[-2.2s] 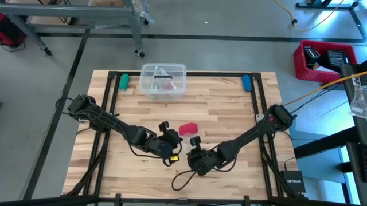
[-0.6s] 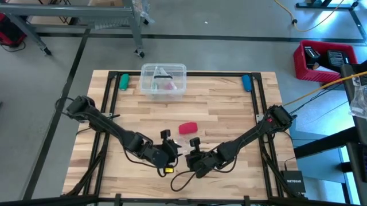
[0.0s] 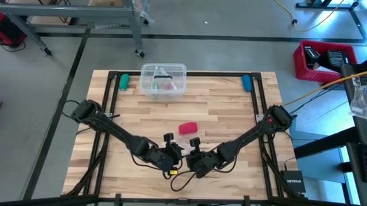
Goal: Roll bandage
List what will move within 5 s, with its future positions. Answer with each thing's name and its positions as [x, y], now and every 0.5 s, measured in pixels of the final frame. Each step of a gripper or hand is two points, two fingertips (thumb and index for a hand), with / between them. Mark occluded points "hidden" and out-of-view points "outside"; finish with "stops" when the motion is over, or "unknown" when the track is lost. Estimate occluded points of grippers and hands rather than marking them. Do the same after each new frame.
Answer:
clear plastic bag: [185, 146] [185, 146] [185, 146] [185, 146] [183, 147] [178, 149] [174, 152] [173, 150] [172, 145] [171, 140] [170, 138]
robot's left gripper: [184, 149]/[185, 155] [186, 151]/[187, 157] [182, 144]/[183, 149] [183, 148]/[184, 153] [182, 143]/[182, 143] [183, 146]/[183, 146] [180, 153]/[180, 153] [175, 144]/[175, 144] [170, 135]/[170, 135] [168, 140]/[168, 140] [168, 140]/[168, 140]
robot's right gripper: [186, 156]/[186, 156] [186, 156]/[186, 156] [186, 156]/[186, 156] [186, 156]/[186, 156] [184, 160]/[184, 160] [178, 165]/[178, 165] [176, 167]/[176, 167] [176, 162]/[174, 153] [187, 133]/[185, 121] [180, 127]/[182, 118] [181, 128]/[183, 120]

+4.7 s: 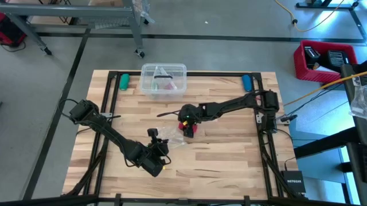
pink bandage roll: [188, 127] [189, 126] [188, 129] [184, 142] [181, 142] [181, 141] [181, 140] [181, 142] [184, 137] stops
clear plastic bag: [170, 138] [171, 138] [171, 140] [169, 144] [170, 142] [175, 135] [180, 124] [180, 130] [181, 130] [182, 130] [182, 134]
robot's left gripper: [168, 140]/[168, 140] [168, 140]/[168, 140] [171, 140]/[171, 140] [176, 140]/[176, 140] [179, 138]/[179, 138] [181, 134]/[181, 134] [182, 131]/[182, 131] [181, 138]/[181, 138] [180, 138]/[180, 138] stops
robot's right gripper: [181, 129]/[182, 120] [182, 126]/[183, 122] [185, 130]/[184, 126] [181, 145]/[180, 141] [177, 147]/[177, 142] [177, 148]/[176, 144] [177, 147]/[176, 143] [177, 148]/[176, 145] [177, 141]/[177, 138] [180, 132]/[179, 129] [181, 137]/[181, 130]

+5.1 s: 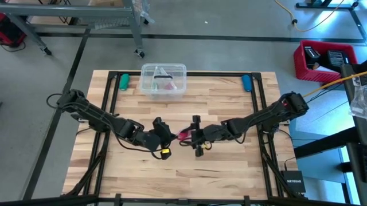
pink bandage roll: [184, 136] [179, 141] [179, 140] [178, 140] [177, 138] [180, 143] [179, 142] [179, 141] [179, 141] [185, 139] [192, 138]
clear plastic bag: [182, 134] [179, 139] [179, 139] [179, 139] [179, 138] [181, 142] [181, 141] [181, 141] [181, 140] [186, 138] [193, 137]
robot's left gripper: [177, 138]/[177, 138] [175, 136]/[175, 136] [174, 137]/[174, 137] [174, 137]/[174, 137] [173, 134]/[173, 135] [186, 126]/[188, 134] [192, 130]/[193, 137] [192, 132]/[192, 134] [189, 133]/[190, 134] [184, 134]/[184, 134] [175, 135]/[176, 136]
robot's right gripper: [181, 140]/[181, 131] [185, 141]/[183, 128] [197, 141]/[197, 129] [191, 140]/[191, 135] [191, 138]/[191, 138] [191, 136]/[191, 136] [191, 136]/[191, 136] [191, 136]/[191, 136] [191, 136]/[191, 136] [195, 135]/[195, 135] [204, 131]/[204, 131]

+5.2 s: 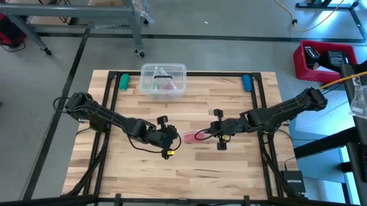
clear lid with black handle: [163, 78] [163, 78] [163, 78] [163, 78] [163, 78] [163, 78] [162, 76] [162, 73] [180, 73] [198, 72] [211, 81]
human hand: outside outside outside outside outside [175, 199]/[176, 193] [176, 203]/[174, 198] [176, 205]/[174, 201] outside outside outside
robot's left gripper: [175, 136]/[175, 137] [174, 136]/[174, 137] [159, 111]/[161, 117] [148, 104]/[150, 110] stops
robot's right gripper: [205, 132]/[205, 132] [205, 135]/[205, 132] [197, 109]/[200, 97] [176, 86]/[179, 76] [163, 77]/[165, 68] [164, 80]/[165, 74] [162, 78]/[162, 77] [162, 72]/[163, 71] [185, 68]/[185, 67] [197, 73]/[197, 71] [210, 75]/[210, 73]

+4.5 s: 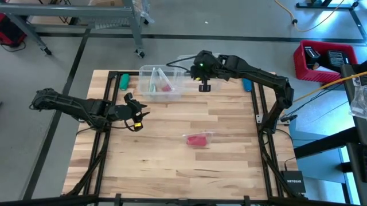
pink bandage roll: [197, 140] [197, 140] [197, 140] [197, 140] [197, 140] [197, 140] [194, 132] [186, 111] [181, 96] [177, 86] [173, 76]
clear plastic bag: [198, 140] [198, 140] [198, 140] [198, 140] [198, 140] [198, 140] [195, 131] [188, 109] [182, 94] [178, 83] [174, 73]
clear lid with black handle: [198, 72] [211, 81] [221, 90] [218, 96] [216, 99] stops
robot's left gripper: [147, 106]/[149, 112] [147, 106]/[149, 112] [147, 106]/[149, 112] [147, 106]/[149, 112] [147, 106]/[149, 112] [148, 106]/[150, 112] [148, 106]/[150, 111] [145, 100]/[148, 106] [136, 84]/[141, 88] stops
robot's right gripper: [197, 73]/[197, 71] [210, 75]/[210, 73] [218, 92]/[219, 91] [217, 96]/[219, 91] [222, 111]/[225, 104] [212, 136]/[212, 128] [201, 139]/[202, 131] [192, 121]/[192, 121] [183, 67]/[183, 67] [178, 66]/[178, 66] [179, 69]/[179, 69]

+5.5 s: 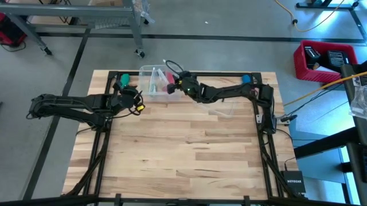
pink bandage roll: [171, 80] [169, 85] [170, 85] [171, 86] [172, 87] [172, 88] [172, 89] [173, 93] [174, 96] [175, 100] hidden
clear plastic bag: [171, 77] [169, 82] [170, 83] [170, 84] [171, 84] [171, 85] [172, 87] [173, 91] [174, 94] [175, 98] hidden
clear plastic box: [161, 83] [161, 83] [161, 84] [161, 85] [161, 85] [161, 85] [162, 85] [165, 85] [168, 84] [171, 88] [175, 94]
robot's left gripper: [137, 86]/[141, 90] [137, 86]/[142, 90] [140, 89]/[143, 93] [139, 91]/[143, 96] [136, 90]/[140, 94] [130, 86]/[135, 89] [134, 95]/[138, 98] [140, 97]/[143, 101] [140, 97]/[143, 101] [140, 96]/[143, 100] [150, 88]/[153, 94]
robot's right gripper: [174, 75]/[174, 75] [166, 80]/[167, 80] [165, 81]/[166, 81] [164, 84]/[169, 80] [175, 73]/[178, 68] [177, 76]/[177, 74] [179, 84]/[179, 83] [180, 86]/[180, 86] [183, 90]/[183, 90] [181, 103]/[181, 103] [178, 109]/[178, 109]

